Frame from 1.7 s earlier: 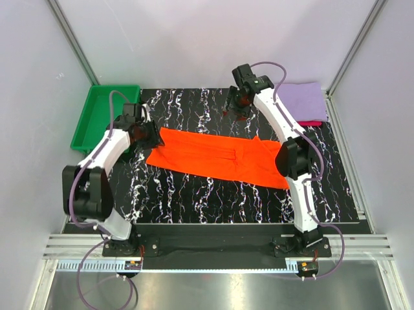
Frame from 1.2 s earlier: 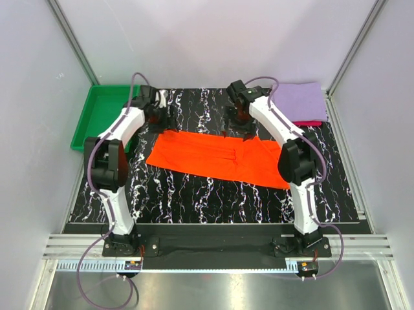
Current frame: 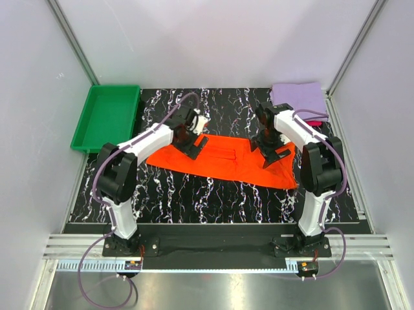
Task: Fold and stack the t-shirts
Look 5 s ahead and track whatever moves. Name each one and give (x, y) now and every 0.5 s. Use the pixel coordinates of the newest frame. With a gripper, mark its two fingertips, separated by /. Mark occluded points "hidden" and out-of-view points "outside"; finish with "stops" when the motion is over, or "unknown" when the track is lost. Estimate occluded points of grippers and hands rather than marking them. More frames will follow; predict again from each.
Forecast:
orange t-shirt: (223, 158) (223, 158) (223, 157) (216, 165) (213, 171) (216, 171) (215, 171) (215, 170) (212, 166) stops
robot's left gripper: (179, 146)/(196, 157) (188, 147)/(199, 163) (188, 148)/(199, 160) (190, 170)/(205, 175) (207, 203)/(223, 203) (208, 159)/(225, 161) (224, 125)/(229, 126) (224, 132)/(225, 131) (214, 113)/(215, 112) (201, 110)/(210, 104) (175, 172)/(187, 170)
robot's right gripper: (254, 152)/(265, 168) (252, 155)/(263, 170) (249, 155)/(260, 168) (234, 144)/(249, 155) (220, 133)/(238, 138) (228, 113)/(248, 118) (259, 138)/(281, 145) (263, 153)/(285, 162) (249, 155)/(270, 163) (232, 187)/(249, 195) (223, 210)/(238, 218)

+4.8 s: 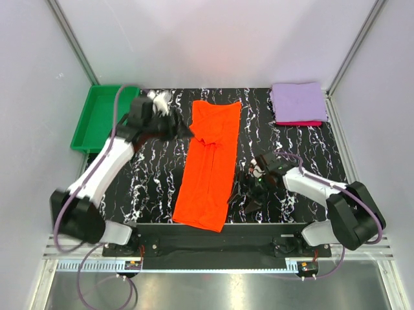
orange t-shirt: (209, 165) (209, 165) (209, 165) (209, 165) (209, 165) (210, 167) (211, 168) (213, 154) (214, 147) stops
robot's left gripper: (182, 137)/(194, 135) (170, 197)/(184, 194) (168, 213)/(180, 208) (172, 215)/(181, 210) (176, 217)/(181, 214) (178, 220)/(178, 220) (180, 221)/(180, 221) (186, 180)/(186, 180) (192, 157)/(192, 157) (190, 145)/(196, 144) (198, 165)/(202, 164)
robot's right gripper: (228, 203)/(243, 212) (217, 220)/(229, 227) (219, 223)/(231, 231) (214, 222)/(223, 229) (215, 225)/(220, 229) (225, 231)/(225, 231) (228, 231)/(228, 231) (231, 182)/(231, 182) (235, 163)/(235, 163) (233, 153)/(240, 158) (238, 164)/(244, 167)

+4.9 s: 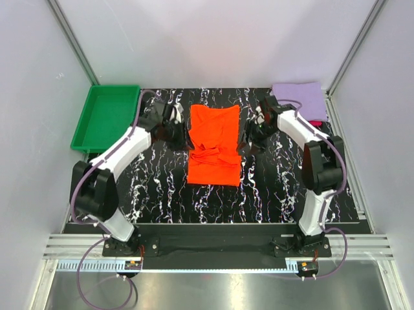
robot's left gripper: (190, 150)/(195, 148) (194, 166)/(201, 165) (188, 156)/(197, 153) (189, 156)/(198, 152) (193, 156)/(196, 154) (190, 157)/(190, 157) (192, 152)/(192, 152) (191, 150)/(194, 148) (182, 147)/(189, 145) (193, 180)/(200, 179) (194, 181)/(201, 179)
robot's right gripper: (237, 151)/(247, 156) (235, 170)/(246, 174) (233, 157)/(243, 163) (232, 159)/(240, 164) (233, 159)/(237, 162) (234, 158)/(234, 158) (233, 155)/(233, 155) (234, 155)/(234, 155) (237, 148)/(247, 152) (226, 167)/(234, 167) (224, 161)/(231, 162)

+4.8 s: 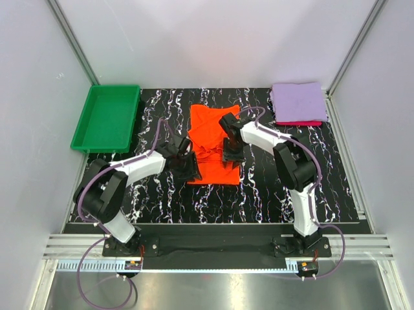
orange t-shirt: (214, 145) (215, 139) (216, 135) stops
robot's left gripper: (195, 180)/(201, 178) (193, 185)/(200, 183) (194, 175)/(201, 174) (210, 148)/(213, 146) (211, 138)/(213, 137) (208, 140)/(210, 139) (200, 131)/(203, 129) (188, 161)/(197, 156) (192, 178)/(203, 171) (192, 179)/(203, 171) (195, 176)/(203, 169)
robot's right gripper: (226, 167)/(233, 168) (221, 148)/(229, 149) (226, 134)/(239, 135) (233, 138)/(234, 138) (229, 131)/(229, 131) (233, 127)/(233, 127) (223, 130)/(223, 130) (236, 147)/(248, 153) (241, 166)/(254, 173) (241, 165)/(250, 171) (240, 164)/(247, 170)

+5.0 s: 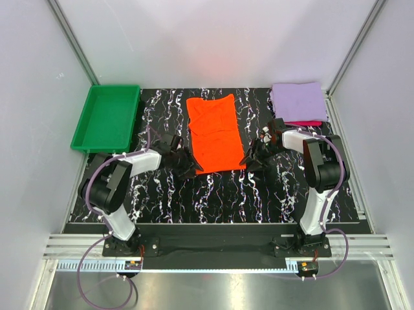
orange t-shirt: (216, 135) (216, 135) (216, 144) (216, 157) (215, 158) (215, 150) (215, 145) (212, 142) (211, 140) (211, 139) (210, 135)
robot's left gripper: (194, 177)/(202, 170) (196, 174)/(200, 170) (197, 176)/(197, 176) (192, 203)/(192, 203) (192, 169)/(192, 169) (190, 137)/(190, 137) (190, 130)/(190, 130) (183, 126)/(187, 124) (195, 119)/(200, 117) (209, 131)/(212, 129) (199, 120)/(201, 117)
robot's right gripper: (240, 165)/(247, 170) (242, 167)/(245, 169) (243, 173)/(243, 173) (244, 202)/(244, 202) (242, 171)/(242, 171) (238, 133)/(238, 133) (234, 125)/(234, 125) (226, 116)/(231, 119) (234, 115)/(240, 119) (224, 123)/(224, 123) (219, 117)/(219, 117)

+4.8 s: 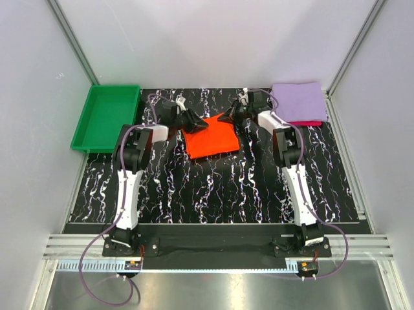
orange t-shirt: (210, 136) (208, 131) stops
robot's left gripper: (205, 127)/(207, 124) (191, 111)/(192, 108) (193, 104)/(195, 101) (201, 138)/(203, 136) (193, 134)/(197, 131) (215, 143)/(229, 149) (223, 150)/(234, 156) (217, 146)/(229, 154) (216, 144)/(221, 159) (224, 143)/(227, 154) (226, 148)/(226, 148)
robot's right gripper: (219, 120)/(219, 120) (220, 114)/(220, 114) (223, 112)/(224, 113) (219, 142)/(219, 142) (229, 135)/(230, 137) (251, 132)/(266, 141) (266, 146)/(281, 157) (262, 144)/(276, 155) (261, 143)/(274, 154) (260, 141)/(272, 153) (254, 138)/(265, 153)

